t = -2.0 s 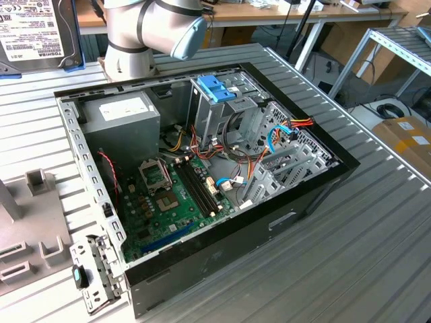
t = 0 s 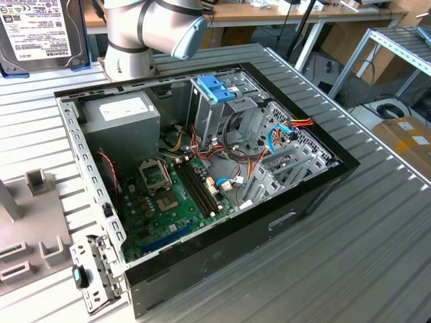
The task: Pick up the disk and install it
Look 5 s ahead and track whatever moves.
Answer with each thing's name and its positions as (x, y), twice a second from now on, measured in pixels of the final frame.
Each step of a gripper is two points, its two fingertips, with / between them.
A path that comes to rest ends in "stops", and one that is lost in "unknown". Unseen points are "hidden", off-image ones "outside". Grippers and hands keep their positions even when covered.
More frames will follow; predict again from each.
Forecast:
hard disk in blue caddy: (34, 16) (36, 16) (37, 15) (39, 15) (41, 15) (43, 15) (45, 15) (47, 15) (49, 15) (50, 15) (53, 15)

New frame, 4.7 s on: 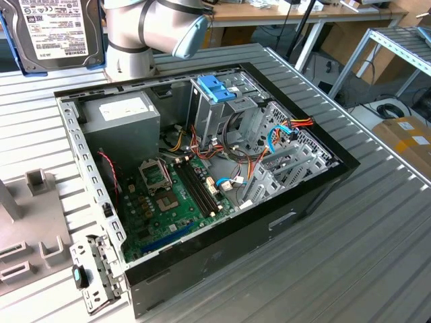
hard disk in blue caddy: (51, 15) (54, 15) (56, 15) (58, 15) (60, 15) (62, 15) (63, 15) (65, 15) (67, 15) stops

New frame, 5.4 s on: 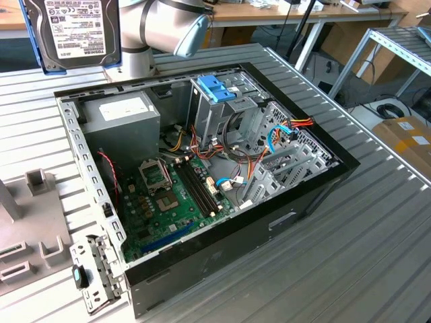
hard disk in blue caddy: (71, 15) (73, 15) (75, 15) (78, 15) (81, 15) (84, 15) (96, 15) (102, 15) (104, 15) (108, 15) (114, 15)

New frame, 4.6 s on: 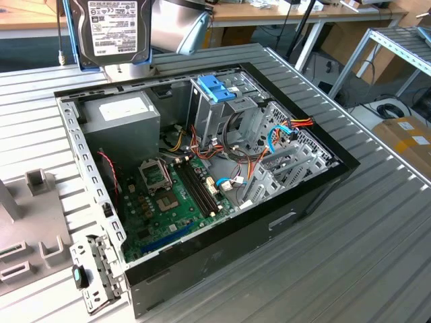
hard disk in blue caddy: (109, 15) (116, 15) (120, 15) (123, 15) (123, 15) (124, 16) (125, 17) stops
gripper: outside outside outside outside outside outside outside stops

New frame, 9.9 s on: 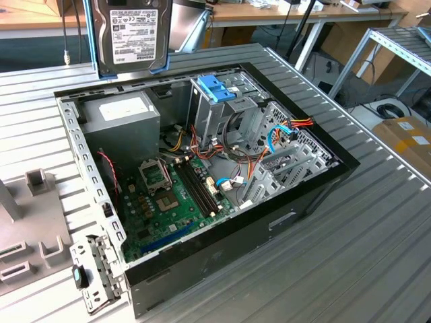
hard disk in blue caddy: (130, 25) (130, 26) (131, 26) (131, 27) (132, 28) (133, 29) (134, 30) (135, 31) (135, 32) stops
gripper: outside/(120, 7) outside/(120, 7) outside/(120, 8) outside/(121, 8) outside/(121, 9) outside/(123, 11) (116, 1)/(124, 12) (116, 2)/(124, 13) (117, 3)/(125, 14) (118, 4)/(126, 16) (119, 5)/(127, 17)

